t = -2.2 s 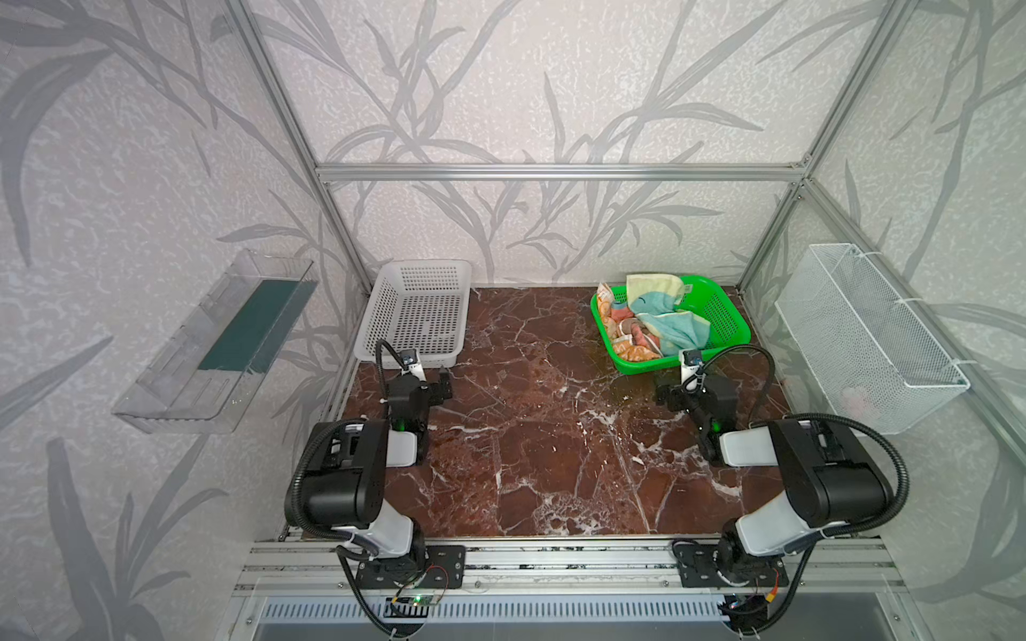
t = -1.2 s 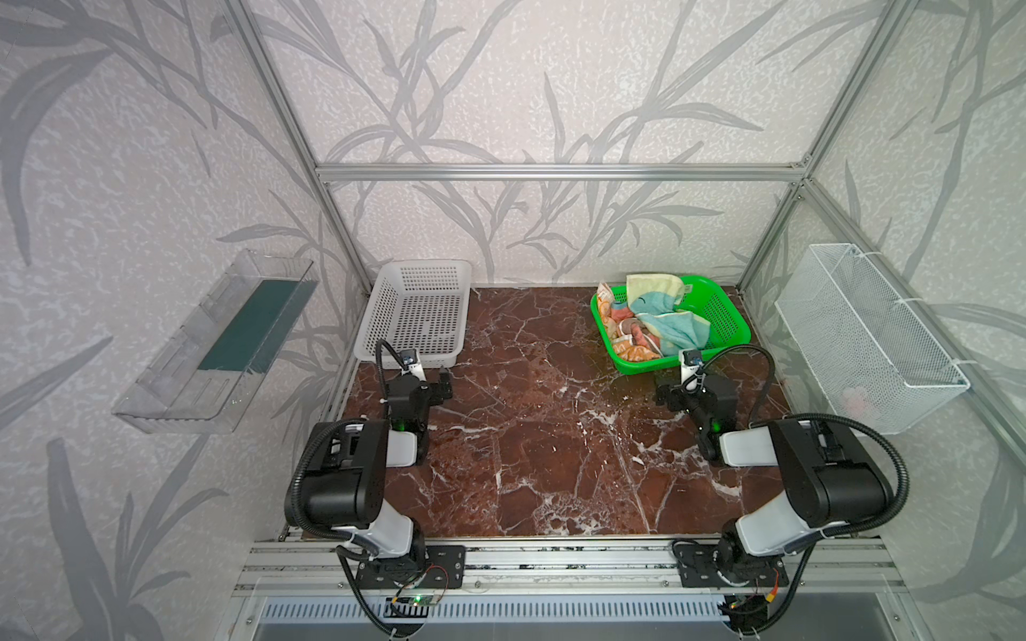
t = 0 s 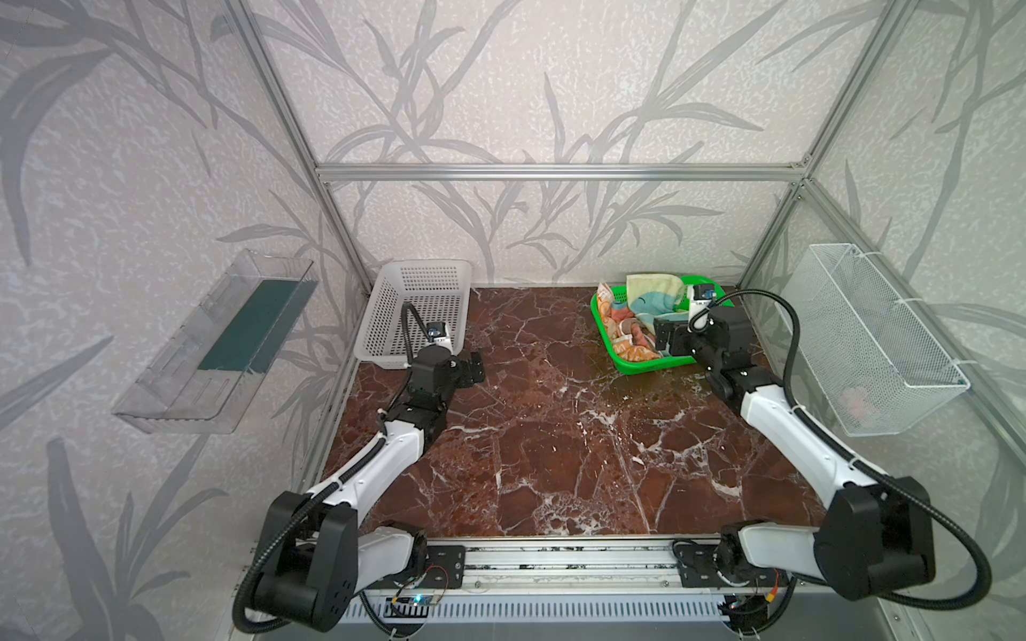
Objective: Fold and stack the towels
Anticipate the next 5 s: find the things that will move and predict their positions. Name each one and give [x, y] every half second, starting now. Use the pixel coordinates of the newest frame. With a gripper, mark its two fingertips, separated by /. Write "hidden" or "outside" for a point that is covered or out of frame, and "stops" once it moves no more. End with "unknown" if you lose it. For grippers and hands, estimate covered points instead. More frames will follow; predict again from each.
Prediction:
orange patterned towel: [627, 332] [627, 332] [627, 332] [633, 321] [638, 309] [610, 312] [581, 334] [573, 359] [575, 374] stops
robot's left gripper: [436, 355]/[475, 351] [488, 366]/[526, 366] [497, 366]/[535, 368] [501, 367]/[538, 370] [504, 368]/[541, 372] [504, 364]/[542, 368] [484, 360]/[525, 364] [469, 362]/[512, 369] [481, 365]/[521, 372] [502, 367]/[539, 374] [513, 378]/[548, 385]
robot's right gripper: [655, 322]/[696, 320] [617, 330]/[648, 328] [620, 337]/[632, 336] [639, 310]/[640, 310] [672, 240]/[673, 240] [603, 237]/[605, 236] [528, 263]/[529, 262] [514, 310]/[515, 309] [531, 347]/[537, 343] [551, 351]/[571, 342] [554, 333]/[581, 322]

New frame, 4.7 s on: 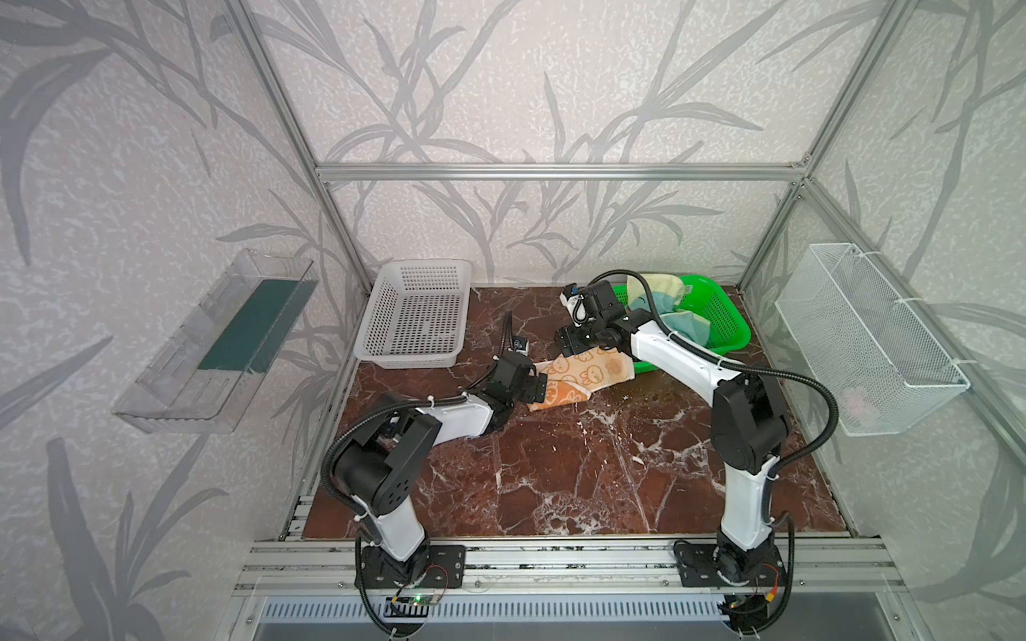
orange patterned towel: [580, 377] [580, 374] [575, 375] [540, 373] [547, 375] [547, 377] [544, 381] [540, 386] [537, 389] [542, 387] [558, 384]
green plastic basket: [670, 322] [670, 322] [670, 322] [670, 322] [685, 320] [701, 316] stops
teal and yellow towel: [667, 314] [667, 314] [667, 314] [667, 314] [678, 311] [695, 307] stops
robot's left gripper: [506, 371]/[542, 378] [516, 380]/[548, 386] [525, 389]/[526, 389] [499, 380]/[500, 380] [508, 384]/[509, 384] [515, 381]/[516, 381] [505, 398]/[516, 400] [498, 403]/[518, 407] [492, 400]/[520, 405] [484, 394]/[523, 402] [487, 381]/[526, 391]
robot's right gripper: [554, 342]/[580, 332] [555, 332]/[583, 322] [551, 332]/[578, 322] [545, 328]/[573, 320] [571, 337]/[599, 331] [581, 336]/[607, 330] [568, 372]/[589, 361] [583, 377]/[599, 372] [582, 387]/[590, 384] [596, 381]/[598, 380] [593, 332]/[594, 331]

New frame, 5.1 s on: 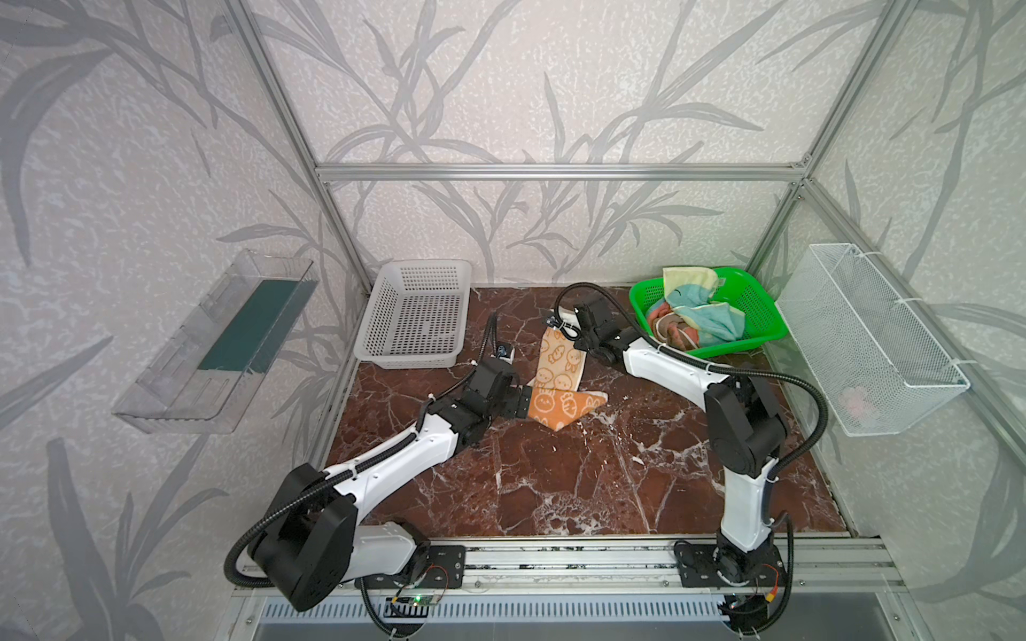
orange patterned towel: [561, 383] [569, 353] [569, 383] [571, 388] [571, 388] [571, 388] [569, 390] stops
robot's left gripper: [486, 381]/[525, 390] [460, 363]/[502, 366] [470, 362]/[510, 367] [497, 367]/[530, 377] [539, 357]/[561, 370] [549, 378]/[569, 387] [552, 387]/[557, 389] [540, 397]/[551, 401] [532, 384]/[548, 392] [526, 380]/[540, 387] [535, 385]/[550, 390]
robot's right gripper: [588, 320]/[588, 319] [577, 290]/[578, 288] [597, 374]/[598, 372] [612, 402]/[613, 400] [615, 406]/[616, 404] [614, 407]/[615, 405] [614, 404]/[614, 402] [616, 398]/[617, 397] [613, 393]/[613, 391] stops

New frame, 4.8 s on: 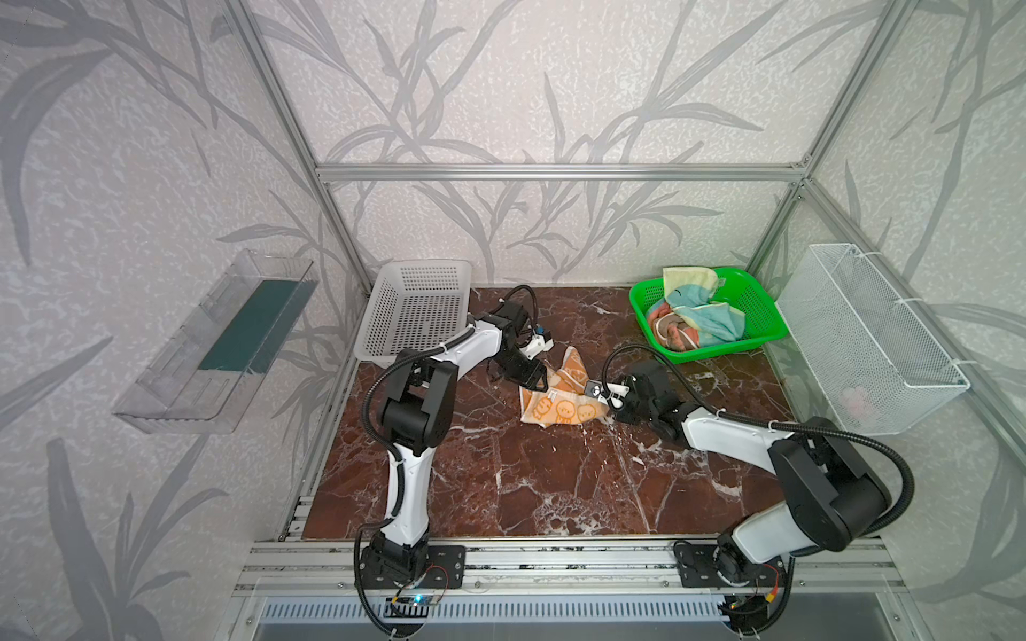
robot's left gripper: [533, 384]/[548, 390] [536, 387]/[550, 392] [535, 392]/[547, 396] [529, 391]/[539, 397] [523, 386]/[534, 395] [532, 387]/[540, 399] [535, 386]/[542, 398] [535, 390]/[542, 401] [539, 395]/[541, 400] [535, 390]/[535, 391] [533, 366]/[533, 366]
robot's right gripper: [609, 392]/[609, 390] [609, 393]/[609, 391] [609, 393]/[609, 391] [609, 393]/[609, 392] [609, 394]/[609, 393] [608, 395]/[608, 393] [607, 395]/[608, 393] [607, 393]/[607, 392] [606, 392]/[607, 391] [608, 390]/[609, 389] [609, 360]/[610, 358]

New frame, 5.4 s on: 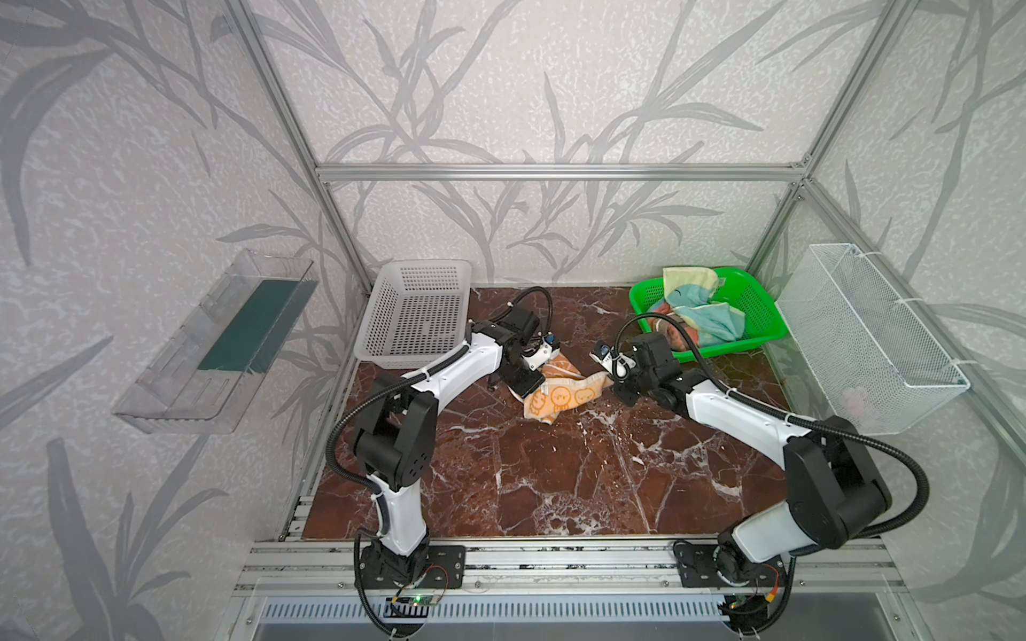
orange patterned towel: [559, 388] [562, 393] [563, 394] [559, 388] [560, 365] [567, 340] [559, 337] [561, 369] stops
robot's left gripper: [533, 389]/[533, 389] [538, 397]/[541, 400] [538, 400]/[540, 401] [536, 396]/[537, 396] [524, 340]/[525, 340] [518, 290]/[519, 291] [500, 283]/[501, 284] [493, 296]/[494, 296] [504, 287]/[504, 288] [510, 299]/[510, 299] [512, 307]/[513, 308]
robot's right gripper: [609, 377]/[610, 375] [606, 384]/[607, 382] [606, 384]/[607, 383] [606, 383]/[607, 381] [612, 334]/[614, 333] [627, 287]/[629, 286] [641, 290]/[643, 289] [645, 294]/[647, 291] [624, 282]/[626, 281] [605, 296]/[607, 295] [604, 318]/[605, 317]

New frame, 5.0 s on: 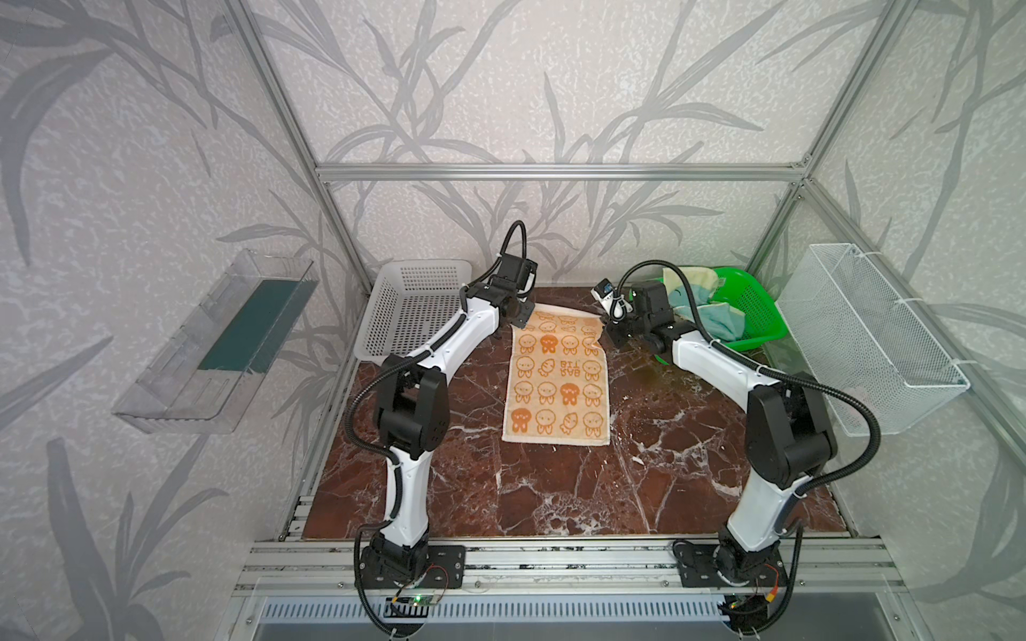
orange patterned towel: [558, 377] [558, 381] [558, 389] [558, 399] [558, 401] stops
robot's left gripper: [512, 307]/[513, 308] [513, 330]/[514, 330] [510, 331]/[511, 331] [510, 361]/[511, 361] [507, 380]/[508, 380] [510, 402]/[511, 402] [510, 415]/[510, 416] [503, 416]/[512, 419] [498, 416]/[512, 421] [496, 411]/[514, 417] [497, 362]/[521, 368]
robot's right gripper: [604, 318]/[605, 317] [612, 337]/[613, 336] [611, 340]/[612, 338] [610, 375]/[610, 373] [607, 401]/[608, 400] [609, 426]/[609, 424] [607, 439]/[607, 437] [609, 452]/[609, 444] [607, 445]/[609, 431] [603, 416]/[613, 396] [601, 377]/[618, 359]

